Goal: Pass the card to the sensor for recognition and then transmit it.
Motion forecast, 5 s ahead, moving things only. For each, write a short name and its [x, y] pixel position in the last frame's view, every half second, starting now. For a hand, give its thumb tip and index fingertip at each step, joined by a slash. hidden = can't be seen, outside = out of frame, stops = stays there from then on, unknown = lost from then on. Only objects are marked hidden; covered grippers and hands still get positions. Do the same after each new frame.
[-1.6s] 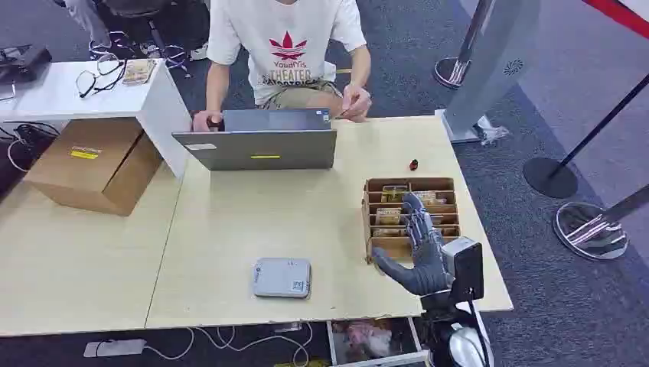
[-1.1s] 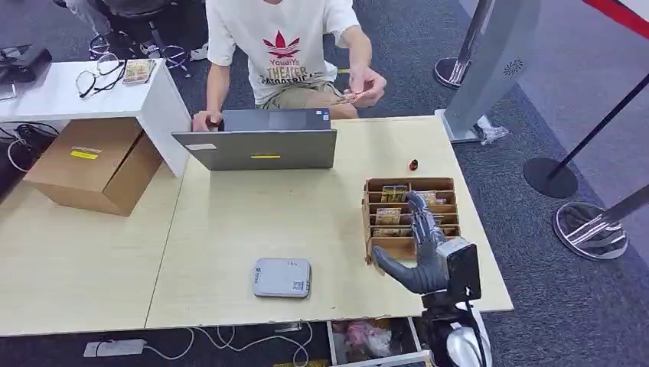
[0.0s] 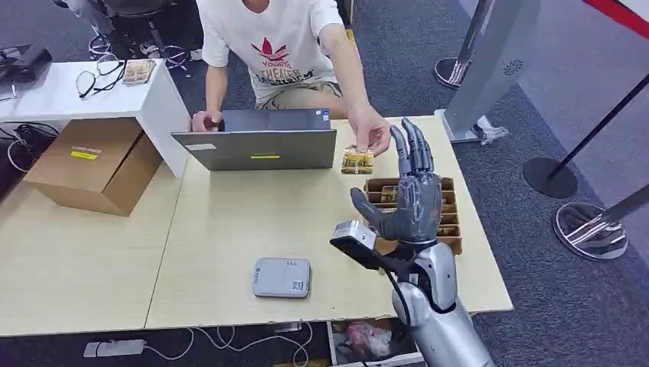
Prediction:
gold printed card: [357, 161] [355, 164] [353, 166] [336, 184] [319, 201] [305, 223] [293, 248] [290, 273] [292, 279] stops
robot hand: [355, 192]/[393, 129] [353, 185]/[372, 142] [351, 178]/[351, 156] [336, 188]/[336, 169] [320, 198]/[320, 181] [307, 215]/[306, 201] [295, 237]/[292, 224] [292, 262]/[287, 249] [293, 269]/[286, 256] [294, 272]/[286, 258] [294, 267]/[288, 252]

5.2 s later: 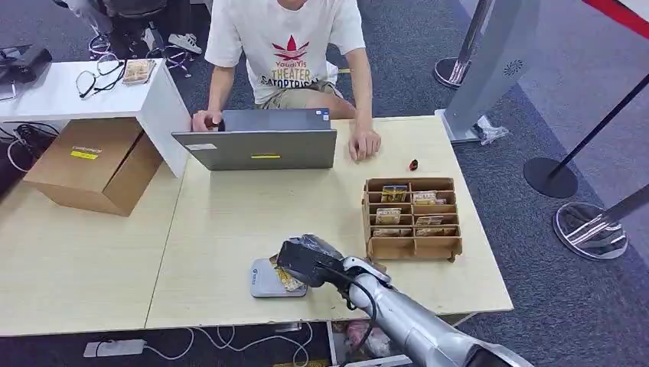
gold printed card: [289, 272] [303, 226] [320, 183] [351, 149] [373, 127] [374, 127] [348, 104] [351, 109] [362, 123] [374, 137] [374, 139]
robot hand: [293, 260]/[288, 245] [305, 217]/[303, 203] [322, 176]/[321, 162] [353, 143]/[354, 128] [377, 122]/[379, 107] [378, 122]/[380, 107] [363, 132]/[378, 94] [370, 149]/[385, 111] [383, 168]/[394, 135] [396, 188]/[403, 159] [410, 206]/[415, 187]
human hand on the left: [217, 121]/[205, 133] [217, 121]/[205, 133] [217, 121]/[205, 133] [217, 121]/[205, 133] [217, 121]/[205, 133] [217, 121]/[205, 133] [217, 121]/[205, 133] [238, 110]/[229, 122] [265, 96]/[260, 108] [292, 83]/[291, 94] [303, 84]/[303, 93]
human hand on the right: [353, 156]/[362, 158] [353, 156]/[362, 158] [351, 148]/[360, 150] [342, 110]/[352, 112] [350, 97]/[359, 97] [358, 106]/[366, 105] [343, 83]/[352, 85] [347, 94]/[357, 97] [357, 114]/[368, 117] [366, 135]/[379, 138] [368, 138]/[377, 143]

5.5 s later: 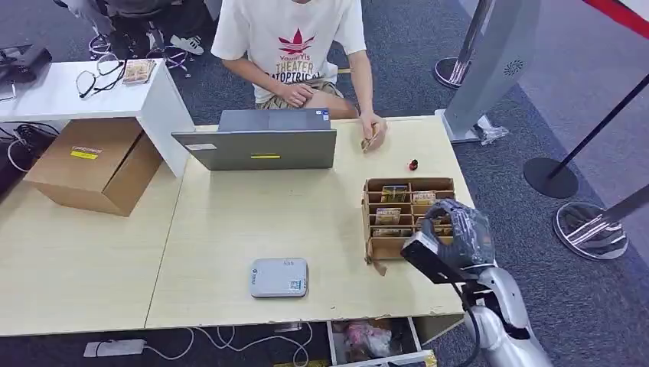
robot hand: [425, 225]/[427, 215] [424, 227]/[426, 217] [423, 229]/[424, 219] [423, 228]/[425, 217] [424, 226]/[427, 217] [425, 225]/[428, 215] [426, 220]/[430, 208] [424, 214]/[429, 197] [421, 211]/[427, 195] [420, 211]/[426, 197] [422, 212]/[428, 200]
human hand on the left: [310, 89]/[311, 96] [325, 93]/[327, 100] [339, 96]/[343, 104] [346, 102]/[351, 111] [347, 106]/[352, 116] stops

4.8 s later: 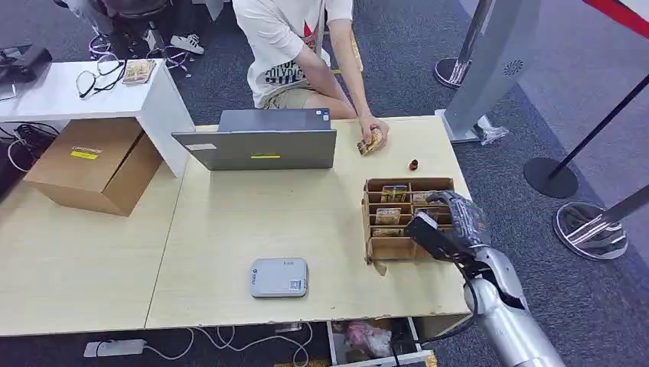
robot hand: [421, 212]/[427, 199] [424, 213]/[429, 203] [427, 214]/[431, 207] [426, 209]/[430, 202] [424, 205]/[428, 198] [426, 196]/[430, 188] [428, 186]/[433, 177] [421, 185]/[424, 173] [407, 190]/[408, 175] [394, 194]/[391, 177] [381, 197]/[379, 183]
human hand on the left: [348, 107]/[353, 117] [348, 107]/[353, 117] [348, 107]/[353, 117] [348, 107]/[353, 117] [348, 107]/[353, 117] [308, 93]/[311, 104] [258, 76]/[258, 88] [234, 81]/[230, 92] [226, 100]/[218, 109] [219, 120]/[207, 127] [216, 128]/[202, 134]

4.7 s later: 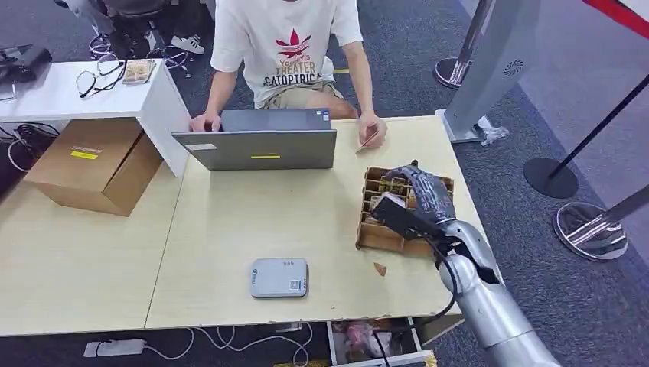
robot hand: [388, 196]/[384, 177] [377, 199]/[376, 186] [378, 202]/[376, 189] [384, 202]/[383, 187] [387, 199]/[390, 181] [393, 201]/[399, 178] [392, 202]/[401, 177] [384, 203]/[386, 178] [376, 201]/[374, 181] [378, 200]/[378, 178] [380, 200]/[380, 178]

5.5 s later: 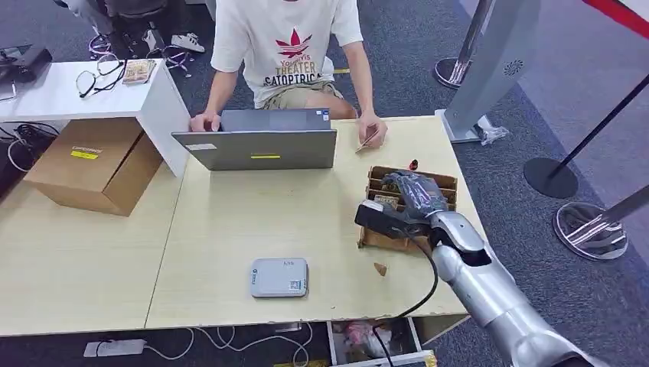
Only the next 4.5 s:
robot hand: [382, 200]/[383, 179] [384, 199]/[387, 177] [390, 204]/[392, 185] [392, 205]/[395, 188] [392, 206]/[395, 189] [392, 206]/[394, 190] [395, 198]/[397, 184] [398, 189]/[401, 176] [400, 175]/[404, 161] [404, 157]/[406, 144]

